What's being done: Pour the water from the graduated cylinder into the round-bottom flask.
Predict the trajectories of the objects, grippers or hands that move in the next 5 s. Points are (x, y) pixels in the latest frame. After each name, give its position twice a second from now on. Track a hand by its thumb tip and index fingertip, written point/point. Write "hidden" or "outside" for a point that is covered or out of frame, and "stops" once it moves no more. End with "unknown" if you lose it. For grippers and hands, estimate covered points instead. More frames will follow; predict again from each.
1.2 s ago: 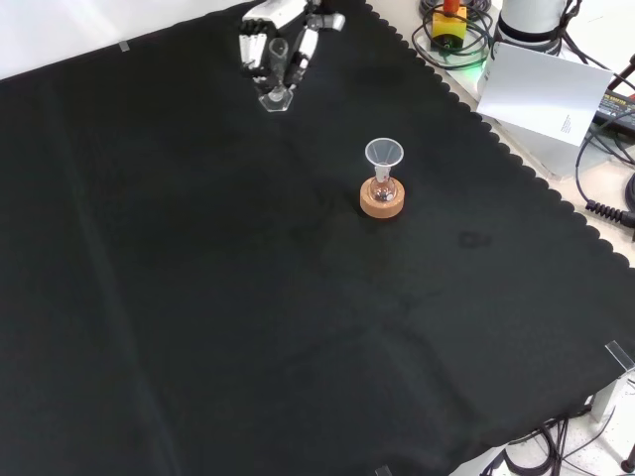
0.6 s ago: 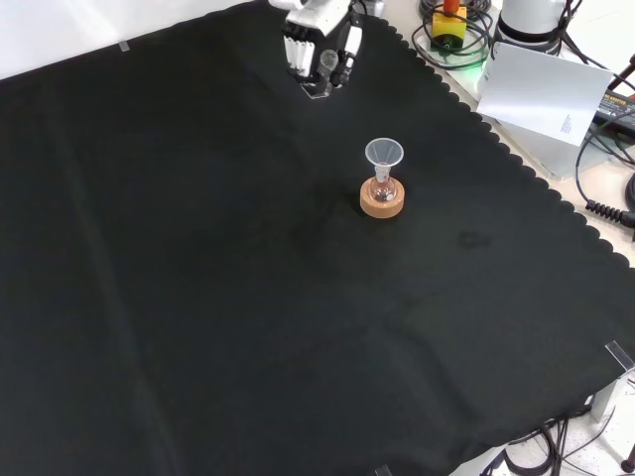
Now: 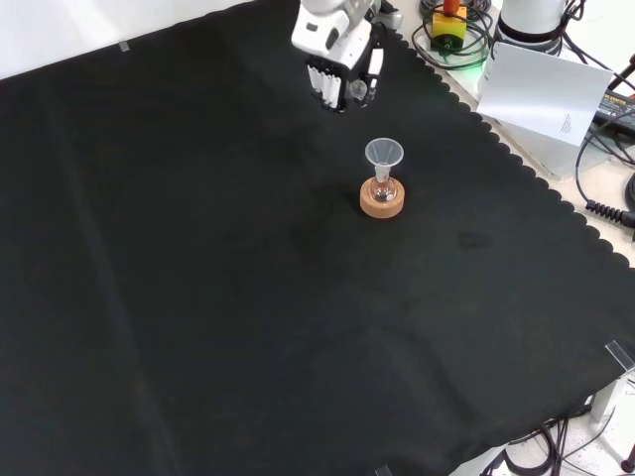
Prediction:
clear graduated cylinder: (346, 88) (357, 96) (361, 99) (365, 101) (369, 104) (366, 103) (367, 102) (368, 103) stops
white five-fingered robot hand: (363, 100)/(340, 106) (375, 106)/(352, 118) (378, 107)/(356, 120) (381, 109)/(360, 122) (384, 110)/(363, 124) stops

